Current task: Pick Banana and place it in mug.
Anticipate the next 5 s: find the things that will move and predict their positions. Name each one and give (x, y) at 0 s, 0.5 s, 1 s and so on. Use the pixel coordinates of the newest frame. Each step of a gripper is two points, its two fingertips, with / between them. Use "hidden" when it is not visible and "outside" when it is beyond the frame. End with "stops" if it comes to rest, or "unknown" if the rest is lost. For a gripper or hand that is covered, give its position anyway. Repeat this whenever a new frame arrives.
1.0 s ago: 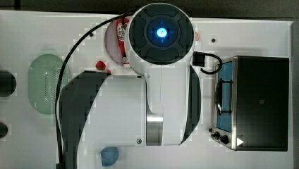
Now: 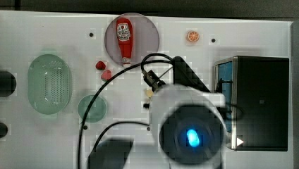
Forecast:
gripper: (176, 106)/(156, 82) (170, 111)/(150, 101) (169, 103)/(149, 100) (166, 101)/(148, 100) (165, 103)/(149, 102) (164, 97)/(156, 96) (168, 101)/(158, 99) (179, 107)/(166, 104) (154, 109)/(140, 105) (94, 110)/(83, 107) (80, 114)/(70, 110)

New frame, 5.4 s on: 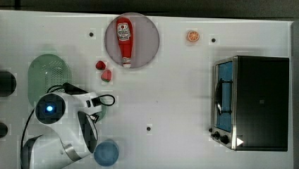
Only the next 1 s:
gripper: (90, 113)/(81, 109) (98, 114)/(80, 105) (96, 111)/(77, 100)

